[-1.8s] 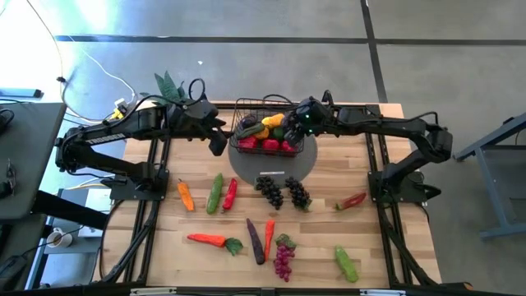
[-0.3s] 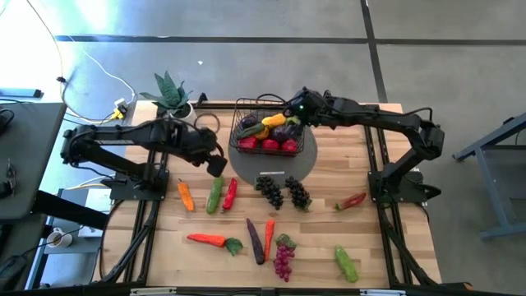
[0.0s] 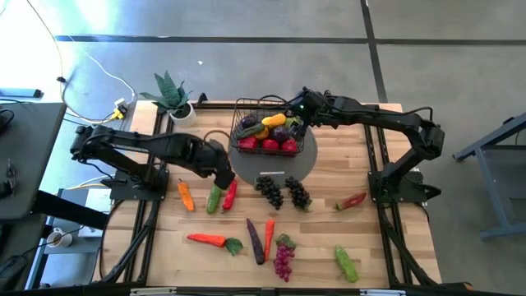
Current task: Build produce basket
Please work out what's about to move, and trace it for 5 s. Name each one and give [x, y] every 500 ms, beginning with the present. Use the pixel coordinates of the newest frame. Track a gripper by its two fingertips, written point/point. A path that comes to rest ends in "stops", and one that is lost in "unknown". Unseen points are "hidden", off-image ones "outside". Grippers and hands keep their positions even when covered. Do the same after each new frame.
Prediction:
green cucumber: [215, 193] [215, 193] [215, 193] [215, 193] [214, 192] [217, 187] [232, 149] [240, 109] [247, 104] [255, 110] [256, 114]
robot's left gripper: [214, 169]/[226, 177] [206, 183]/[219, 191] [206, 187]/[219, 192] [206, 190]/[219, 194] [207, 192]/[218, 195] [216, 187]/[222, 188] [231, 149]/[238, 151] [238, 111]/[243, 114] [246, 103]/[251, 108] [254, 106]/[258, 113] [254, 109]/[258, 117]
robot's right gripper: [293, 123]/[301, 111] [293, 124]/[302, 112] [293, 124]/[302, 112] [293, 124]/[302, 112] [294, 124]/[302, 112] [294, 124]/[302, 112] [293, 123]/[301, 110] [293, 125]/[304, 114] [296, 136]/[308, 128] [303, 151]/[316, 145] [301, 167]/[315, 162]

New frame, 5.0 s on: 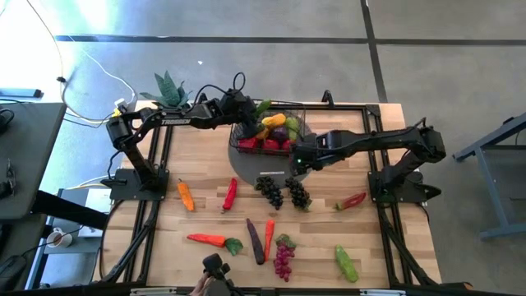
dark red chili pepper: [352, 201] [352, 201] [352, 201] [352, 201] hidden hidden hidden hidden [317, 184] [293, 155] [273, 133]
robot's left gripper: [254, 109]/[258, 117] [253, 106]/[259, 117] [257, 96]/[263, 108] [261, 97]/[266, 109] [257, 98]/[263, 111] [252, 92]/[259, 105] [251, 92]/[258, 104] [247, 95]/[255, 107] [235, 93]/[243, 105] [220, 91]/[227, 104] [215, 95]/[222, 107]
robot's right gripper: [301, 167]/[315, 162] [310, 181]/[325, 176] [325, 195]/[337, 184] [346, 209]/[348, 193] [352, 209]/[350, 194] [350, 211]/[349, 200] [349, 211]/[349, 207] [339, 212]/[340, 209] [307, 192]/[308, 190] [287, 147]/[289, 145] [270, 122]/[272, 119]

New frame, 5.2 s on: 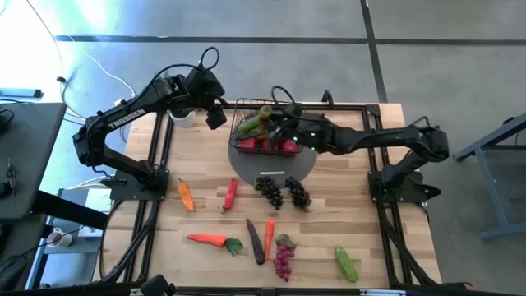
dark red chili pepper: [266, 127] [259, 135] [256, 140] [254, 144] stops
robot's left gripper: [215, 95]/[222, 107] [215, 95]/[221, 107] [215, 95]/[222, 108] [215, 95]/[222, 108] [215, 96]/[222, 108] [219, 112]/[225, 124] [219, 133]/[225, 145] [216, 160]/[220, 174] [211, 191]/[209, 208] [210, 214]/[208, 231] [209, 227]/[206, 243]
robot's right gripper: [261, 119]/[263, 116] [251, 123]/[254, 122] [249, 125]/[253, 124] [248, 126]/[255, 124] [252, 130]/[258, 126] [269, 155]/[275, 151] [286, 197]/[293, 191] [306, 217]/[313, 210] [312, 222]/[319, 214] stops

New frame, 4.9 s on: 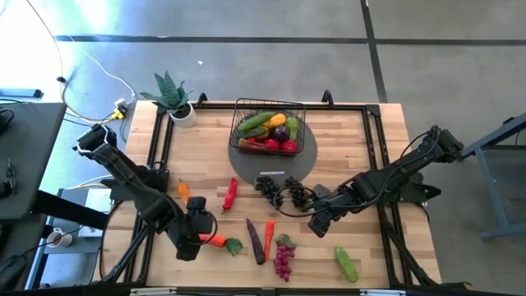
orange carrot with leaves: [215, 242] [215, 242] [215, 242] [219, 238] [230, 216] [242, 180] [245, 132] [245, 100] [250, 98] [255, 97] [254, 101]
robot's left gripper: [208, 225]/[206, 240] [210, 232]/[206, 246] [213, 232]/[210, 246] [215, 236]/[214, 243] [231, 224]/[231, 230] [242, 183]/[244, 187] [248, 132]/[250, 136] [246, 102]/[249, 105] [250, 100]/[253, 104] [254, 97]/[258, 101] [252, 100]/[257, 106]
robot's right gripper: [313, 224]/[319, 216] [313, 224]/[319, 216] [312, 224]/[319, 215] [312, 224]/[319, 215] [312, 224]/[319, 215] [311, 222]/[318, 213] [305, 206]/[312, 199] [301, 190]/[309, 184] [299, 182]/[309, 178] stops

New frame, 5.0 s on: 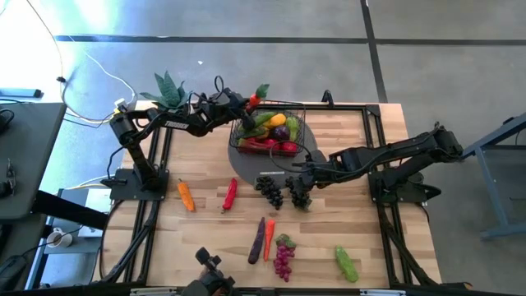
orange carrot with leaves: [254, 101] [263, 110] stops
light green cucumber: [346, 264] [346, 264] [346, 264] [346, 264] [346, 264] [346, 264] [346, 264] [346, 264] [345, 263] [325, 243] [299, 203]
robot's left gripper: [252, 100]/[257, 106] [248, 100]/[255, 108] [245, 93]/[252, 102] [243, 110]/[248, 121] [249, 131]/[253, 143] [250, 153]/[253, 165] [248, 168]/[250, 181] [246, 171]/[247, 184] [246, 170]/[248, 182] [243, 158]/[246, 169] [237, 144]/[242, 155]
robot's right gripper: [300, 184]/[309, 180] [300, 184]/[309, 180] [301, 190]/[310, 187] [308, 214]/[317, 209] [325, 239]/[333, 232] [342, 256]/[353, 247] [340, 268]/[352, 259] [340, 267]/[351, 259] [340, 262]/[345, 258] [319, 245]/[323, 241] [296, 206]/[299, 203]

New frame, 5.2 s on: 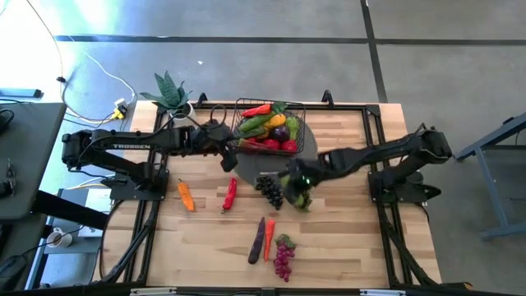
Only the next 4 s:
light green cucumber: [291, 190] [276, 141] [268, 118] [259, 126] [259, 130] [258, 133] stops
robot's left gripper: [236, 139]/[241, 149] [233, 127]/[240, 136] [233, 125]/[240, 135] [233, 124]/[240, 134] [233, 124]/[239, 134] [233, 124]/[239, 133] [236, 130]/[241, 141] [231, 151]/[236, 161] [228, 173]/[236, 179]
robot's right gripper: [286, 192]/[289, 188] [269, 145]/[272, 142] [263, 109]/[267, 107] [255, 130]/[258, 126] [257, 131]/[260, 126] [254, 129]/[260, 121] [258, 129]/[264, 121] [265, 148]/[272, 139] [279, 137]/[287, 128]

